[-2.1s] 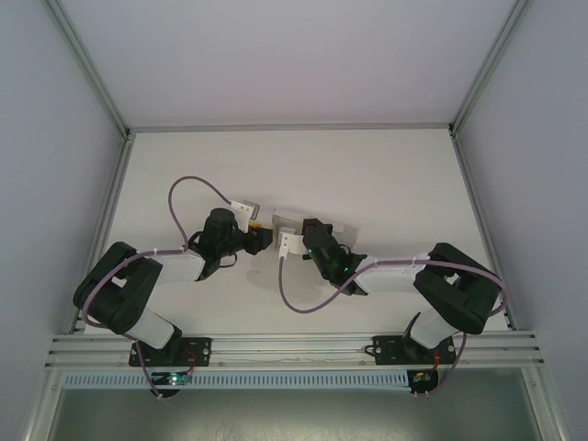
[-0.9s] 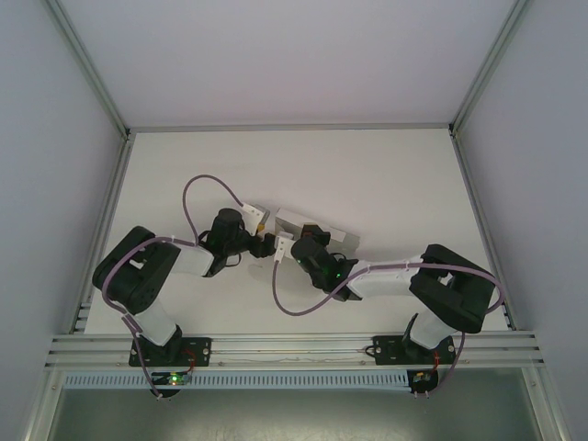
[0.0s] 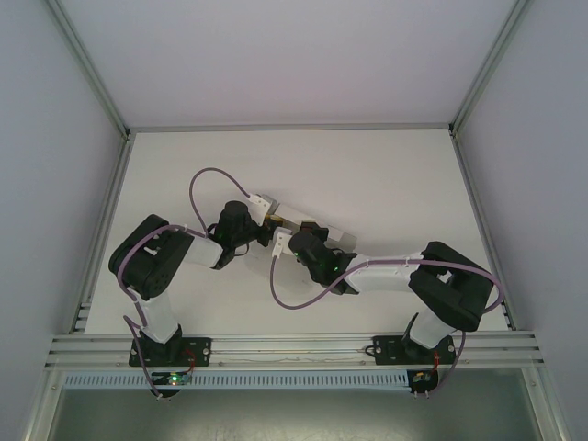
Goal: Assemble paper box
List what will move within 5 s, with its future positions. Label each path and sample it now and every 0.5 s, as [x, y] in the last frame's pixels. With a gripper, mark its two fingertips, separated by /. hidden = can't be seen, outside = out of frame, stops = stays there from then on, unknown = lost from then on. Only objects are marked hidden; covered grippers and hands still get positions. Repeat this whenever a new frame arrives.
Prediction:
robot's left gripper: [278, 215]/[284, 219] [268, 215]/[287, 230] [225, 217]/[254, 222] [213, 228]/[238, 225] [255, 227]/[269, 231] [267, 221]/[277, 229] [275, 218]/[282, 225] [285, 217]/[289, 222] [287, 222]/[291, 227] [288, 225]/[292, 231] [291, 225]/[294, 229]
robot's right gripper: [304, 225]/[304, 225] [302, 224]/[302, 224] [296, 225]/[296, 225] [296, 225]/[296, 225] [299, 224]/[299, 224] [302, 221]/[302, 221] [305, 221]/[305, 220] [313, 224]/[313, 224] [316, 230]/[316, 230] stops

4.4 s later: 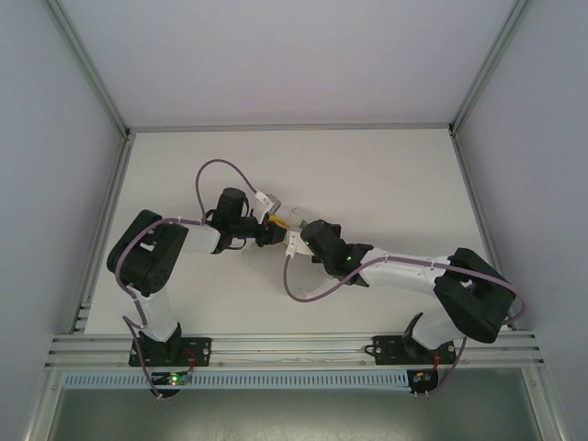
robot's left gripper: [287, 225]/[292, 231] [291, 224]/[295, 230] [292, 224]/[293, 224] [286, 225]/[286, 225] [281, 225]/[282, 225] [278, 224]/[283, 226] [277, 224]/[285, 227] [279, 222]/[280, 222] [266, 219]/[268, 220] [275, 220]/[276, 221] [272, 234]/[273, 235]
robot's right gripper: [315, 228]/[315, 228] [316, 231]/[316, 231] [318, 231]/[318, 231] [313, 226]/[313, 226] [307, 223]/[308, 223] [302, 227]/[302, 227] [300, 230]/[300, 230] [299, 228]/[300, 228] [305, 235]/[305, 235] [309, 226]/[315, 208] [302, 226]/[304, 208]

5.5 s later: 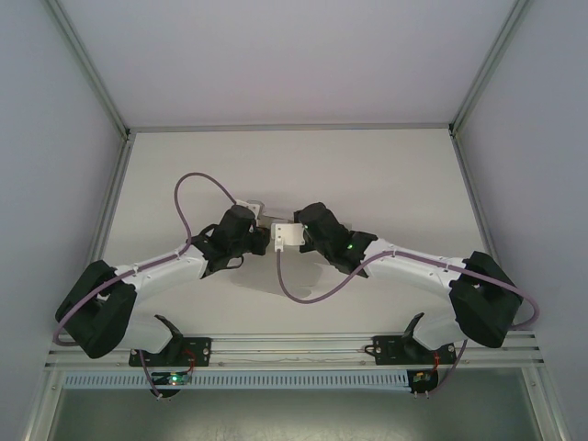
white paper box: [287, 252] [288, 255] [292, 256] [292, 256] [293, 256] [294, 257] [295, 257] [291, 257] [284, 259] [277, 261] [271, 266]
robot's left gripper: [267, 232]/[270, 233] [269, 226]/[276, 227] [277, 225]/[281, 226] [276, 221]/[277, 221] [269, 227]/[278, 228] [267, 235]/[279, 238] [268, 228]/[281, 231] [276, 223]/[278, 224] [261, 233]/[262, 233] [256, 238]/[257, 238] [248, 241]/[250, 241]
robot's right gripper: [295, 215]/[295, 215] [300, 218]/[300, 218] [304, 218]/[304, 218] [305, 216]/[305, 216] [304, 220]/[304, 220] [306, 219]/[306, 219] [306, 220]/[306, 219] [306, 216]/[306, 216] [298, 224]/[304, 208] [322, 192]/[356, 170] [314, 220]/[341, 197]

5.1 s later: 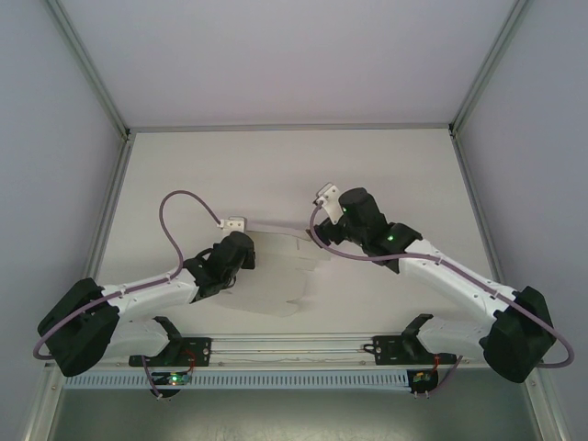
white paper box: [269, 266] [266, 266] [269, 261] [271, 256] [269, 256] [269, 257] [268, 259] [262, 260] [262, 259] [270, 256] [276, 253]
robot's left gripper: [248, 241]/[249, 241] [249, 243]/[251, 243] [252, 241]/[254, 240] [248, 236]/[249, 235] [242, 232]/[244, 232] [243, 234]/[244, 234] [244, 236]/[246, 235] [236, 240]/[238, 240] [234, 239]/[235, 239] [243, 236]/[244, 236] [255, 230]/[256, 230]
robot's right gripper: [311, 223]/[337, 199] [290, 235]/[313, 208] [284, 222]/[317, 207] [315, 227]/[348, 219] [328, 244]/[354, 241] [315, 242]/[340, 235] [297, 238]/[322, 228] [283, 237]/[314, 227] [294, 231]/[329, 220] [348, 214]/[383, 209] [336, 216]/[363, 210]

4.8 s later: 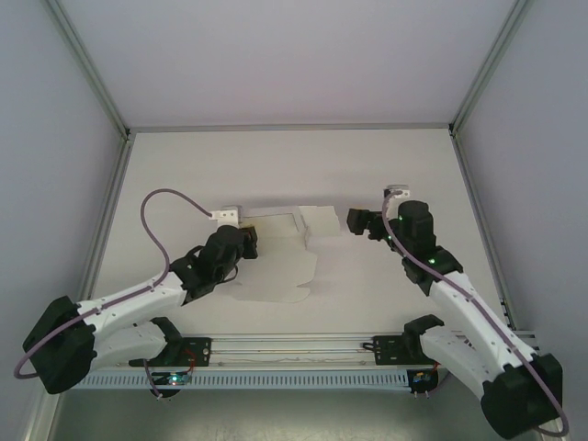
robot's right gripper: [352, 208]/[383, 207] [318, 232]/[338, 219] [301, 247]/[316, 227] [294, 248]/[309, 227] [289, 249]/[303, 229] [286, 237]/[307, 221] [290, 240]/[312, 221] [297, 236]/[311, 226] [316, 221]/[316, 220] [323, 215]/[328, 214] [338, 211]/[372, 202]

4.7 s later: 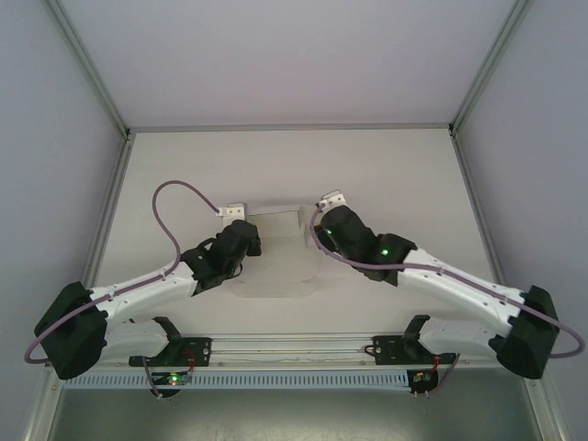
white paper box: [277, 250] [276, 251] [276, 252] [276, 253] [279, 250] [280, 248] [284, 245] [288, 241] [288, 243] [290, 238] [294, 240]
robot's right gripper: [317, 223]/[335, 215] [359, 205]/[395, 202] [308, 240]/[328, 223] [293, 242]/[311, 225] [292, 232]/[306, 223] [290, 227]/[300, 221] [299, 221]/[303, 219] [312, 212]/[313, 212] [309, 214]/[316, 212] [317, 207]/[317, 207] [326, 207]/[327, 207]

